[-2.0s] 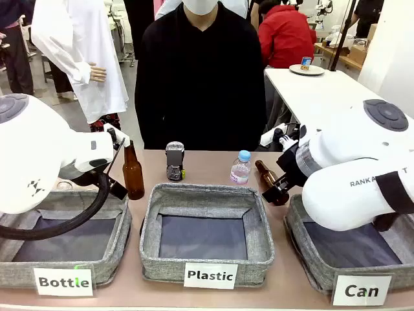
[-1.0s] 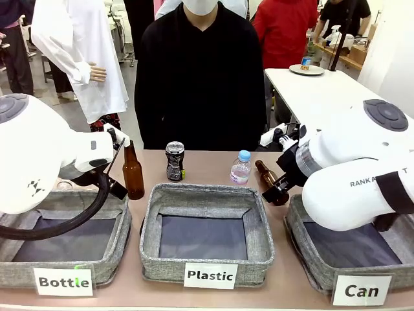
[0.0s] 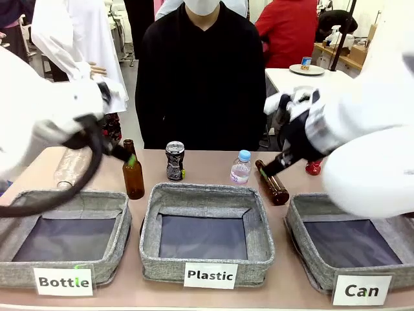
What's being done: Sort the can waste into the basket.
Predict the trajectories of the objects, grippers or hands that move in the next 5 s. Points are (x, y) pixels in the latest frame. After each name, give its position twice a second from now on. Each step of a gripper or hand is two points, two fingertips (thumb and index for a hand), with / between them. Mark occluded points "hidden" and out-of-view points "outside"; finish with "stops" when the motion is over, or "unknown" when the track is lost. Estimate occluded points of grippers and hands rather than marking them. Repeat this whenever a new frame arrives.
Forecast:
small plastic water bottle with blue cap: (240, 174) (240, 174) (240, 174) (240, 174) (240, 174) (240, 174) (239, 173) (233, 165) (224, 171) (217, 213) (217, 223)
hand on the right: outside outside outside outside outside (217, 123)/(219, 130) (230, 155)/(248, 157) (222, 164)/(241, 165) (217, 160)/(227, 165) (211, 193)/(212, 208) (222, 127)/(224, 131)
robot's left gripper: (132, 159)/(106, 146) (13, 108)/(12, 106) outside outside/(4, 155) outside (7, 130)/(12, 151) (106, 108)/(87, 121) (108, 107)/(89, 119) (113, 95)/(103, 106) outside/(11, 115) outside/(6, 152)
robot's right gripper: (289, 154)/(264, 170) (321, 135)/(301, 140) (413, 117)/outside outside outside stops

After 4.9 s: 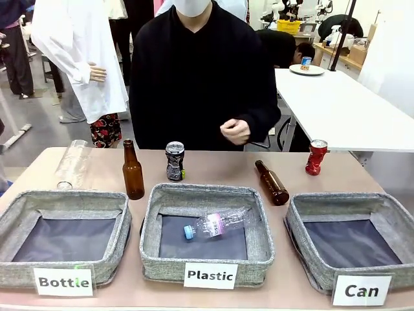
brown glass bottle: (133, 172) (133, 172) (133, 172) (133, 172) (133, 172) (133, 172) (133, 172) (116, 155) (92, 186) (76, 217) (76, 223)
hand on the left: outside outside outside outside (155, 141)/(145, 144) (148, 160)/(122, 166) (146, 175)/(124, 180) (131, 159)/(109, 169) (103, 184)/(88, 200) (97, 187)/(88, 200) (116, 157)/(107, 162)
robot's left gripper: outside/(1, 150) (21, 130)/(40, 137) (101, 123)/(106, 126) (119, 123)/(121, 126) (126, 118)/(131, 115) (106, 110)/(119, 104) outside outside outside outside outside

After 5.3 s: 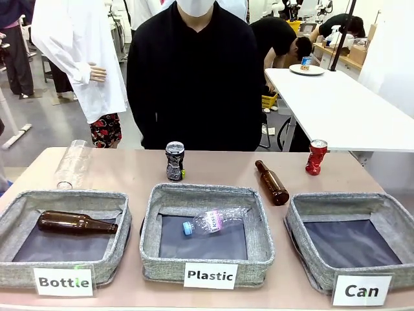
brown glass bottle: (272, 185) (272, 185) (272, 185) (272, 185) (272, 185) (272, 183) (270, 176) (244, 153) (215, 130) (213, 124) (169, 133)
crushed black can: (175, 161) (175, 161) (175, 161) (175, 161) (175, 161) (175, 161) (175, 161) (174, 160) (172, 158) (136, 146) hidden
hand on the left: outside outside outside outside outside outside outside outside (215, 122)/(220, 128) (212, 121)/(216, 127) (168, 128)/(168, 137)
hand on the right: outside outside outside outside (241, 128)/(245, 135) (250, 155)/(261, 159) (258, 176)/(277, 178) (237, 147)/(250, 158) (213, 119)/(217, 137) (218, 117)/(218, 133) outside
robot's left gripper: outside (47, 108)/(54, 102) (127, 141)/(128, 129) (131, 144)/(134, 132) (139, 168)/(149, 154) (153, 171)/(163, 157) (170, 168)/(178, 155) (180, 166)/(182, 162) (174, 164)/(178, 158) (138, 153)/(144, 147) (42, 152)/(53, 143)

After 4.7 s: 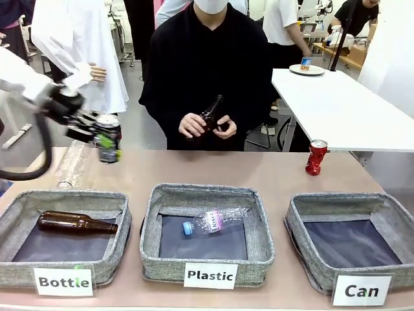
brown glass bottle: (205, 121) (145, 142) (73, 194) (62, 233) (54, 239) (53, 243) (52, 247) stops
crushed black can: (109, 139) hidden hidden hidden hidden hidden (84, 124) (141, 142) (201, 154) (264, 161) (328, 168)
hand on the left: (201, 119)/(206, 125) (145, 134)/(143, 144) (83, 183)/(65, 203) (70, 218)/(54, 245) (115, 148)/(107, 154) outside outside outside outside outside (83, 154)/(63, 155)
robot's left gripper: (105, 145)/(111, 139) outside outside outside outside outside (99, 129)/(98, 120) (168, 158)/(172, 148) (165, 158)/(169, 148) (269, 138)/(271, 129) (354, 166)/(349, 157)

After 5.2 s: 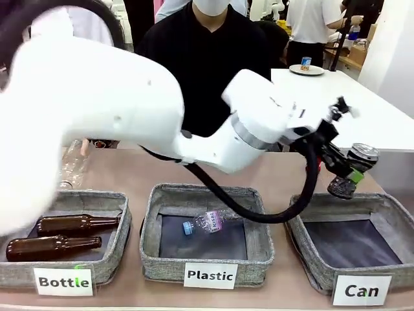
crushed black can: (353, 171) (357, 176) (357, 209) (338, 228) (339, 236) stops
large clear plastic bottle: (74, 165) (85, 156) hidden (177, 179) (202, 225) (212, 245) stops
hand on the left: (83, 154)/(63, 155) outside outside (198, 165)/(191, 177) (204, 202)/(211, 219) (191, 170)/(188, 194) outside outside outside outside outside
robot's left gripper: (364, 180)/(358, 171) (371, 183)/(365, 174) (372, 204)/(359, 185) (371, 200)/(354, 178) (350, 200)/(333, 179) (334, 197)/(317, 176) (330, 192)/(314, 173) (298, 129)/(279, 132) (154, 108)/(155, 128) (51, 128)/(66, 151) (72, 127)/(85, 150)
robot's right gripper: outside outside outside outside outside outside outside outside (353, 162)/(346, 127) (329, 174)/(326, 145) (328, 175)/(325, 145)

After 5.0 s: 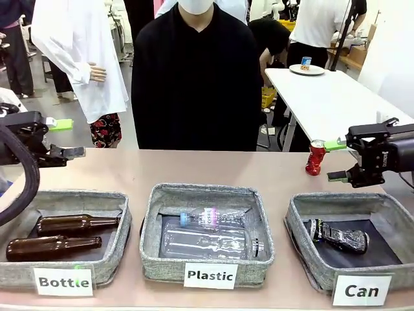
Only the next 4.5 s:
robot's right gripper: (328, 175)/(325, 145) (328, 175)/(325, 145) (346, 155)/(340, 143) (372, 139)/(365, 154) (368, 145)/(361, 159) (378, 133)/(372, 143) (362, 137)/(360, 150) (339, 151)/(339, 165) (326, 154)/(326, 167) (315, 156)/(315, 169)

